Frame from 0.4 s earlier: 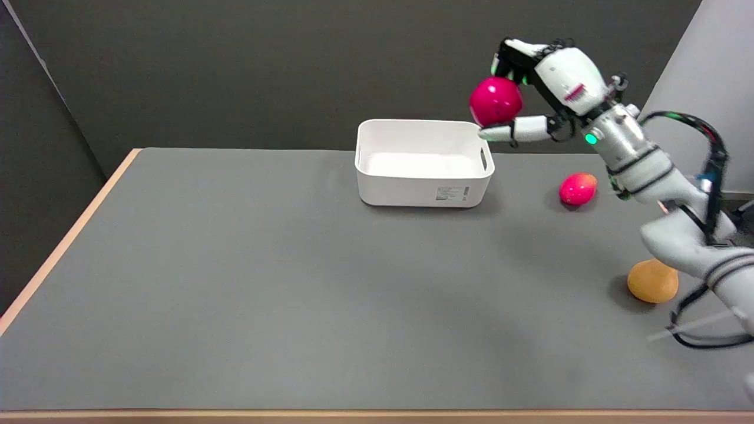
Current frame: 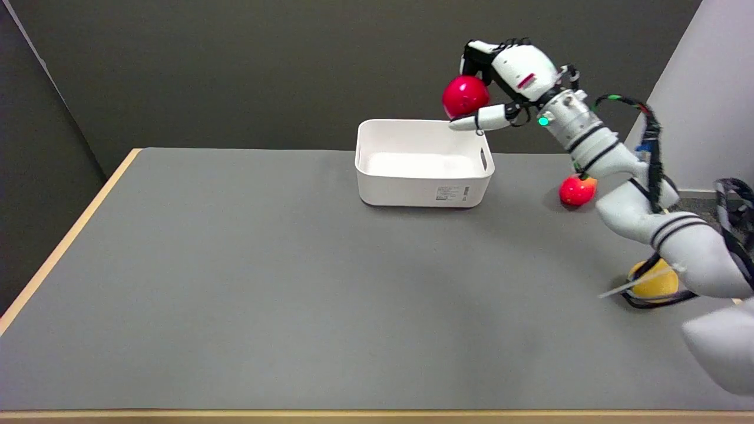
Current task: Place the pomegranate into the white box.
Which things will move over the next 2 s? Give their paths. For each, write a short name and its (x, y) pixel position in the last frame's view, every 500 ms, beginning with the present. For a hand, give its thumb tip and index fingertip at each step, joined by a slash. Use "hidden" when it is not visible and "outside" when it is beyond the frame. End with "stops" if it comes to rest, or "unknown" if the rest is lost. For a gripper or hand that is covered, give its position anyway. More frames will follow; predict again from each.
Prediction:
red pomegranate: (465, 99) (442, 124) (422, 139) (408, 139) (397, 161)
white five-fingered robot hand: (450, 125)/(464, 74) (427, 146)/(439, 103) (410, 159)/(408, 118) (399, 157)/(391, 120) (390, 150)/(384, 103)

